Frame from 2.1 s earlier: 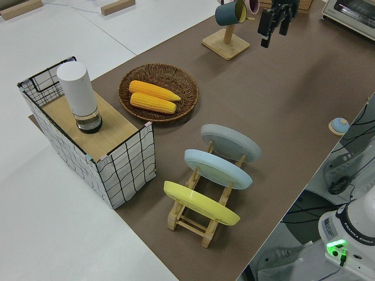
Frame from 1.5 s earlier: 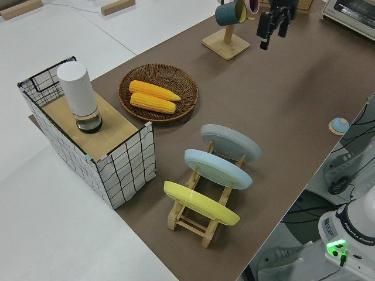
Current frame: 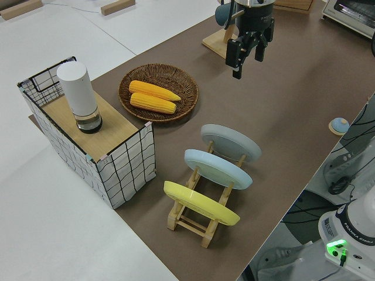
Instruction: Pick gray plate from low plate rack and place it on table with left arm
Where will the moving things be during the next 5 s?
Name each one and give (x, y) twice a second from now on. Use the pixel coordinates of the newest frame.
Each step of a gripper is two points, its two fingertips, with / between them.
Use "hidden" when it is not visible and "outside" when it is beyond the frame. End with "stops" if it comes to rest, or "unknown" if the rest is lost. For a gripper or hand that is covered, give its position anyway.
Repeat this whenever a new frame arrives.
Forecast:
gray plate: (231, 143) (231, 143) (231, 143) (231, 143) (231, 143) (231, 143) (232, 143) (236, 137) (243, 127) (261, 106) (280, 84)
black robot gripper: (237, 78)/(258, 61) (225, 99)/(248, 81) (221, 120)/(242, 102) (218, 136)/(238, 117) (219, 140)/(235, 123) (219, 143)/(232, 129) (223, 143)/(230, 133) (229, 135)/(233, 130) (237, 124)/(241, 120) (255, 104)/(258, 99) (274, 82)/(277, 78)

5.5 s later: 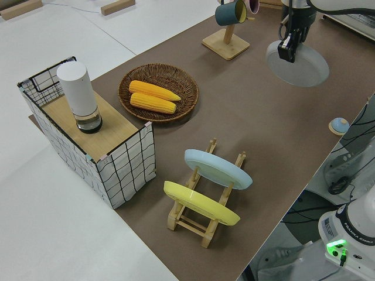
gray plate: (298, 64) (294, 78) (290, 92) (286, 103) (282, 115) (278, 123) (274, 124) (270, 128) (267, 133) stops
black robot gripper: (292, 62)/(295, 57) (287, 77)/(290, 72) (282, 92)/(285, 87) (277, 104)/(280, 100) (272, 117)/(275, 112) (267, 126)/(272, 119) (262, 127)/(271, 116) (253, 124)/(265, 110) (244, 121)/(260, 104) (246, 102)/(263, 83) (248, 82)/(266, 63)

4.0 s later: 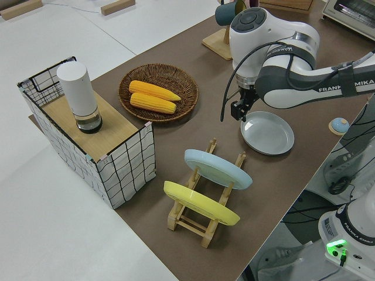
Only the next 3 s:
black robot gripper: (244, 121)/(260, 104) (246, 102)/(263, 83) (248, 82)/(266, 63) (250, 66)/(269, 46) (251, 66)/(270, 48) stops

